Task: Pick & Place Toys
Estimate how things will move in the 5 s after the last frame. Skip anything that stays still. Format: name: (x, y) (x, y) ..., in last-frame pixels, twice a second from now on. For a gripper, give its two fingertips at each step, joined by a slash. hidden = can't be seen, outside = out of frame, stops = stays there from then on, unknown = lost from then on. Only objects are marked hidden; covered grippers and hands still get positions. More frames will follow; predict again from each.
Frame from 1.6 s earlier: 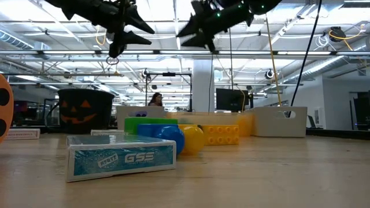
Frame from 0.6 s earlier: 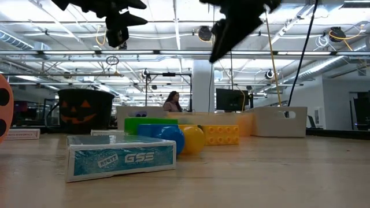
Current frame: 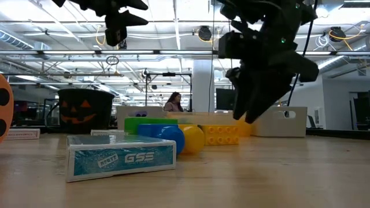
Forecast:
yellow toy building brick: (220, 135) (220, 135) (219, 135) (219, 135) (219, 134) (220, 134) (227, 132) (233, 135) (234, 135) (231, 135) (229, 135)
robot's left gripper: (148, 23)/(147, 9) (150, 25)/(150, 12) (150, 25)/(150, 12) (150, 26)/(151, 14) (150, 27)/(151, 14) (150, 27)/(151, 14) (150, 27)/(151, 14) (151, 29)/(152, 17) (151, 29)/(152, 17) (152, 32)/(153, 21) (152, 34)/(153, 24)
robot's right gripper: (247, 123)/(236, 120) (227, 126)/(222, 124) (229, 127)/(222, 126) (231, 130)/(225, 129) (228, 129)/(226, 128) (229, 129)/(227, 129) (232, 113)/(230, 114) (228, 97)/(227, 98) (232, 111)/(230, 115) (239, 135)/(230, 134) (231, 134)/(225, 132)

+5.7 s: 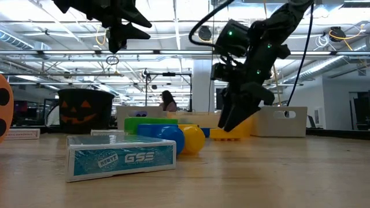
yellow toy building brick: (227, 135) (228, 134) (228, 134) (218, 107) (203, 35) (195, 5) (190, 5) (188, 5) (188, 2) stops
robot's left gripper: (150, 38)/(152, 27) (150, 39)/(152, 28) (150, 39)/(152, 28) (151, 38)/(153, 28) (160, 19)/(160, 10) outside outside (187, 2)/(182, 10) (190, 8)/(185, 21) (192, 1)/(187, 15) (189, 5)/(186, 13)
robot's right gripper: (226, 131)/(220, 128) (231, 133)/(225, 132) (231, 143)/(226, 141) (221, 122)/(220, 124) (197, 24)/(197, 37) outside/(193, 7) outside/(186, 10) outside/(188, 3) outside stops

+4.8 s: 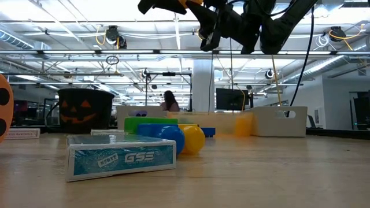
yellow toy building brick: (190, 1) (190, 1) (190, 1) (190, 1) (189, 9) (187, 24) (181, 35) (185, 45) (194, 61) (194, 77) (193, 93)
robot's left gripper: (189, 4)/(186, 13) (189, 4)/(186, 13) (188, 5)/(186, 13) (188, 7)/(186, 14) (188, 15)/(187, 20) (184, 37)/(184, 37) (176, 46)/(178, 46) (184, 55)/(188, 53) (189, 71)/(191, 69) (187, 87)/(188, 86) (186, 106)/(187, 106)
robot's right gripper: outside outside outside/(187, 2) outside/(188, 9) (200, 3)/(194, 20) (205, 18)/(200, 33) (204, 23)/(199, 38) (209, 22)/(204, 38) (218, 17)/(213, 33) (220, 48)/(224, 56) (219, 62)/(224, 72)

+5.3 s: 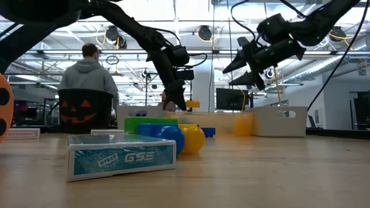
robot's left gripper: (185, 108)/(186, 108) (186, 111)/(186, 111) (193, 98)/(195, 98) (190, 58)/(197, 52) (181, 21)/(186, 11) (174, 36)/(176, 26) (143, 28)/(143, 16) (91, 69)/(94, 62) (44, 77)/(47, 72) (26, 77)/(28, 73) (1, 76)/(0, 72)
robot's right gripper: (223, 72)/(228, 83) (222, 71)/(227, 82) (222, 71)/(227, 82) (222, 70)/(227, 81) (222, 67)/(226, 79) (215, 55)/(219, 71) (202, 26)/(206, 45) (194, 35)/(201, 51) (190, 48)/(198, 64) (190, 42)/(194, 60) (192, 38)/(194, 57)

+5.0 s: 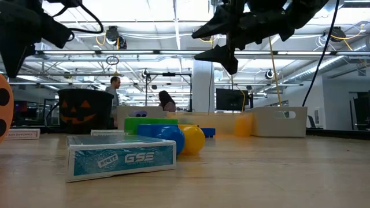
robot's left gripper: (1, 76)/(0, 72) (18, 80)/(13, 75) (21, 86)/(16, 84) (35, 98)/(27, 101) (23, 112)/(12, 112) (15, 121)/(11, 122) (17, 128)/(17, 132) (17, 128)/(22, 133) (18, 126)/(25, 130) (17, 126)/(25, 130) (24, 119)/(29, 124)

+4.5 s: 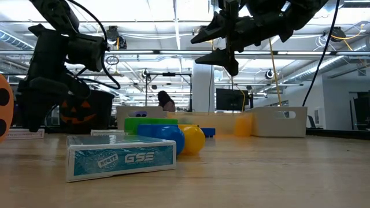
white card box with red lettering: (23, 134) (23, 134) (23, 134) (23, 134) (23, 134) (23, 134) (23, 134) (23, 134) (22, 134) (25, 131) (32, 127)
robot's left gripper: (17, 126)/(25, 130) (24, 119)/(29, 124) (21, 123)/(29, 126) (23, 124)/(26, 128) (24, 126)/(29, 129) (12, 133)/(21, 137) (12, 133)/(23, 137) (13, 133)/(22, 138) (14, 135)/(24, 137) (15, 135)/(24, 137) (18, 135)/(27, 135)

